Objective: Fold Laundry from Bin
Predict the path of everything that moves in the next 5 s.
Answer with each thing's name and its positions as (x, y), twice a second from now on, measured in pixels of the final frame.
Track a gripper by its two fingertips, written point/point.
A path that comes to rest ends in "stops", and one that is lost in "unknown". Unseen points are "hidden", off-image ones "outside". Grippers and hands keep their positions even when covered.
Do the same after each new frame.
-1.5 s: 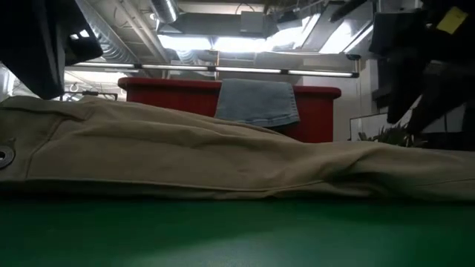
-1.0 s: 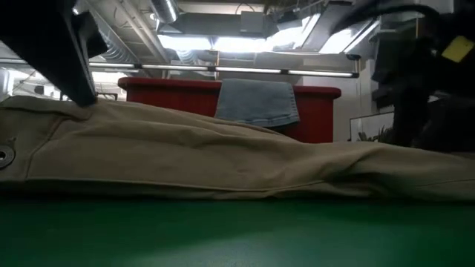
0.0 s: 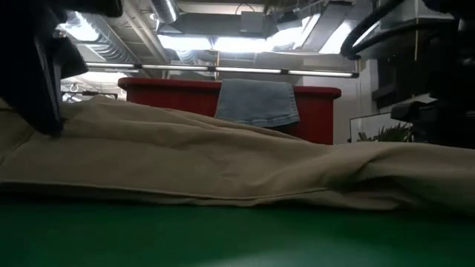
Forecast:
right gripper: (438, 172)/(451, 176) (360, 147)/(370, 150) (282, 121)/(289, 125) (204, 96)/(209, 99) (200, 111)/(205, 116) (194, 104)/(199, 109) (198, 107)/(203, 112) (209, 133)/(216, 138) (212, 149)/(221, 153) (210, 144)/(219, 149) (208, 135)/(217, 140)

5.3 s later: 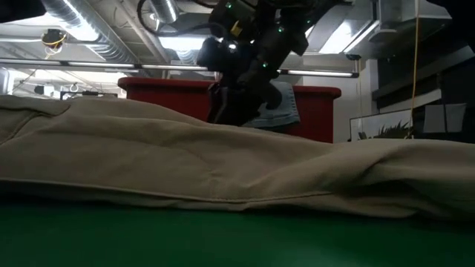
khaki pants: (217, 159) (217, 159) (217, 159) (218, 160) (222, 163) (230, 165) (242, 166) (241, 167) (240, 168) (239, 168) (237, 168)
left gripper: outside outside outside (25, 157)/(35, 152) (133, 131)/(141, 127) (219, 117)/(226, 115) (212, 139)/(221, 137) (200, 130)/(206, 128) (190, 108)/(195, 105) (166, 105)/(172, 103) (126, 118)/(134, 116)
right gripper: (206, 129)/(215, 133) (235, 118)/(249, 123) (313, 131)/(340, 138) (381, 153)/(423, 158) (395, 156)/(421, 160) (407, 159)/(420, 162) (408, 159)/(421, 161) (408, 152)/(419, 154) (401, 140)/(422, 143) (409, 152)/(442, 157) (439, 177)/(461, 179)

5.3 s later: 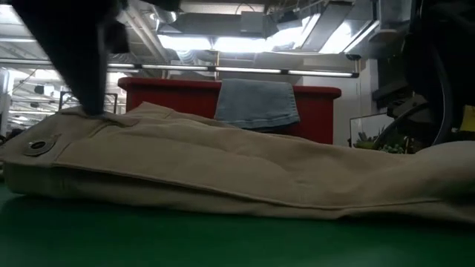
khaki pants: (237, 169) (248, 171) (268, 174) (270, 177) (270, 177) (270, 177) (270, 177) (270, 177) (271, 177) (281, 171) (290, 164)
left gripper: (89, 115)/(100, 113) (74, 165)/(89, 163) (55, 144)/(69, 142) (66, 78)/(79, 75) (82, 57)/(94, 54) (100, 47)/(112, 44) (111, 42)/(124, 38) (121, 38)/(133, 34) (137, 30)/(148, 27) outside outside

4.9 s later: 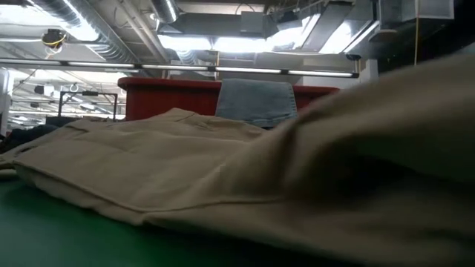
khaki pants: (289, 166) (291, 156) (293, 147) (292, 137) (285, 128) (270, 125) (254, 124) (247, 123) (244, 123) stops

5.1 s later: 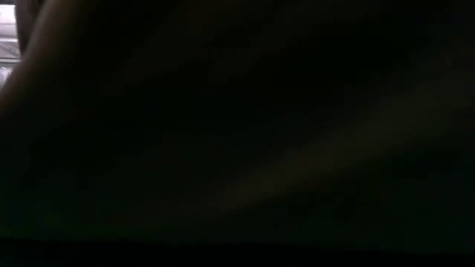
khaki pants: (240, 123) (240, 123) (239, 123) (236, 123) (230, 117) (209, 117) (164, 125) (130, 135) (124, 138) (124, 145) (124, 145)
left gripper: outside outside outside outside outside outside outside outside (12, 35)/(22, 31) (0, 56)/(10, 49) (10, 27)/(21, 23)
right gripper: outside outside outside outside outside outside outside (193, 88)/(199, 90) (186, 100)/(191, 103) (180, 93)/(189, 105) (205, 72)/(221, 77)

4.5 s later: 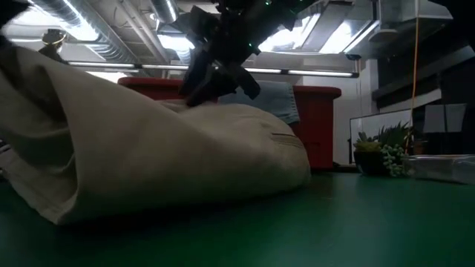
khaki pants: (124, 145) (124, 145) (124, 145) (127, 152) (128, 154) (130, 157) (133, 160) (134, 162) (135, 158) stops
left gripper: (0, 56)/(10, 49) (10, 27)/(21, 23) (53, 30)/(71, 20) (17, 103)/(42, 93) (10, 104)/(31, 94) (60, 127)/(77, 116) (120, 161)/(135, 148) (105, 188)/(125, 175) (61, 31)/(93, 19) (126, 18)/(152, 6) (155, 38)/(173, 30)
right gripper: (180, 93)/(189, 105) (205, 72)/(221, 77) (224, 76)/(248, 79) (245, 134)/(273, 139) (243, 138)/(269, 144) (258, 143)/(285, 155) (279, 152)/(308, 172) (290, 166)/(319, 188) (269, 103)/(299, 111) (278, 83)/(309, 88) (300, 115)/(332, 125)

